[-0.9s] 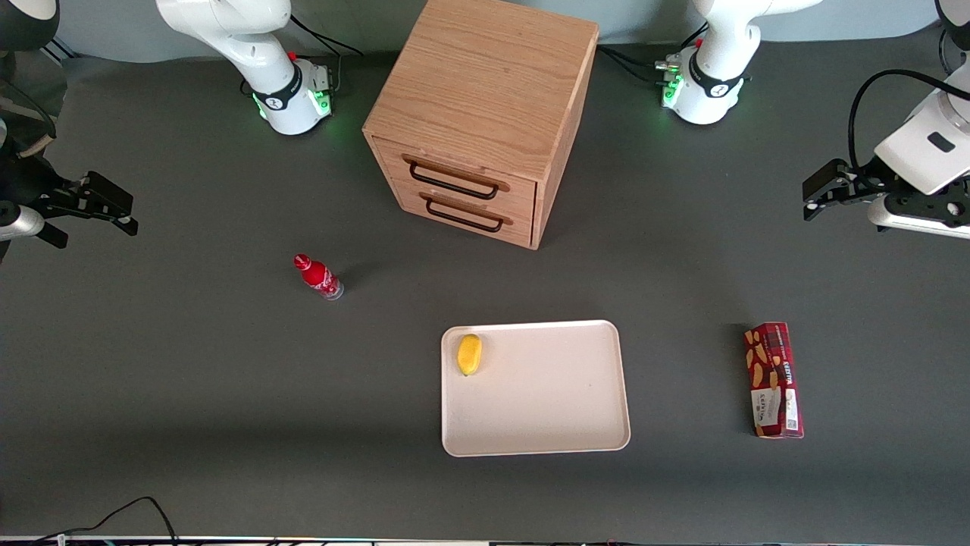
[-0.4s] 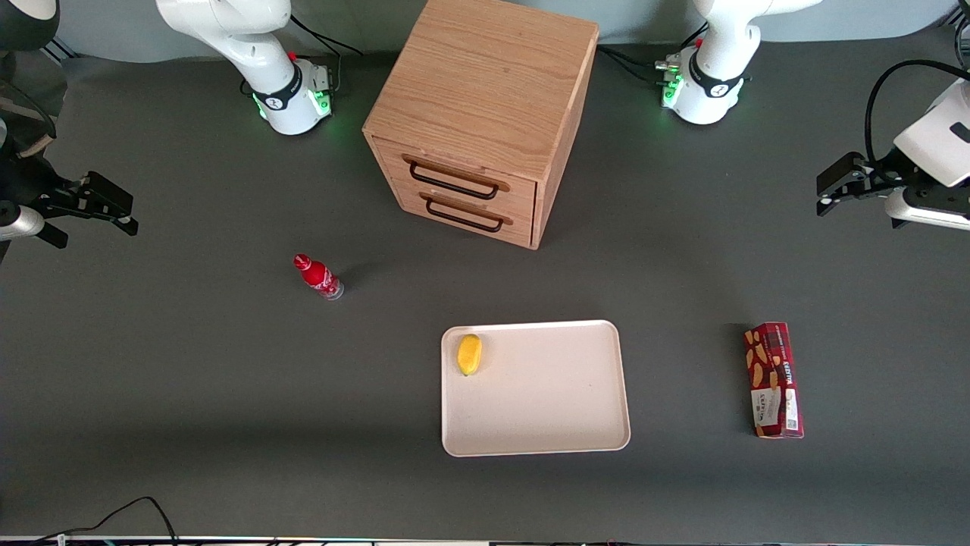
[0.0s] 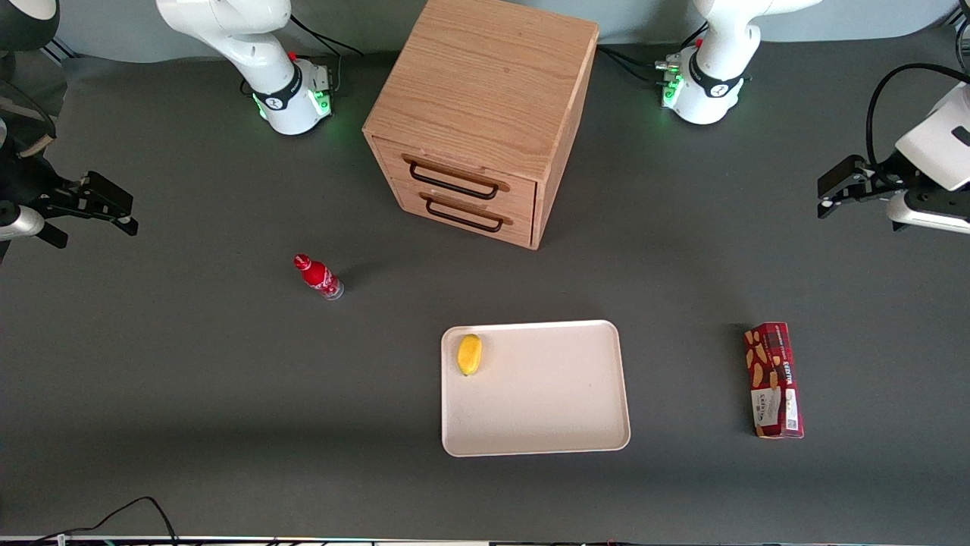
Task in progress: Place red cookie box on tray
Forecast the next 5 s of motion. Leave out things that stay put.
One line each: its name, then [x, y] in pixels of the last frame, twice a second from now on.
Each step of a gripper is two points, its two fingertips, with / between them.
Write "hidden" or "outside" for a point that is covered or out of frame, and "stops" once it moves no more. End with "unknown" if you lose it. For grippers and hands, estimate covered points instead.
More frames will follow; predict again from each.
red cookie box: [773, 379] [773, 379] [773, 379] [773, 379] [773, 381] [778, 382] [768, 339] [693, 315] [631, 354] [603, 372] [602, 375]
gripper: [821, 214]/[890, 226] [819, 308]/[884, 320] [790, 392]/[844, 396] [770, 405]/[819, 407] [760, 408]/[794, 409] [778, 412]/[794, 413] [792, 363]/[811, 365] [663, 351]/[681, 352] [610, 392]/[624, 393] [595, 401]/[608, 402] [590, 406]/[624, 408]

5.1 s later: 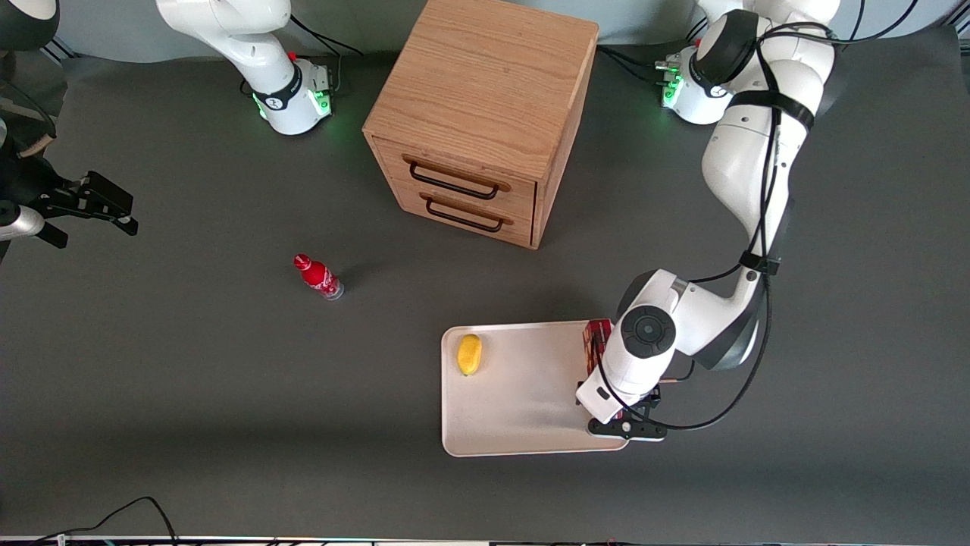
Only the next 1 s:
gripper: [591, 407]/[629, 409] [671, 369]/[728, 373] [801, 276]/[865, 285]

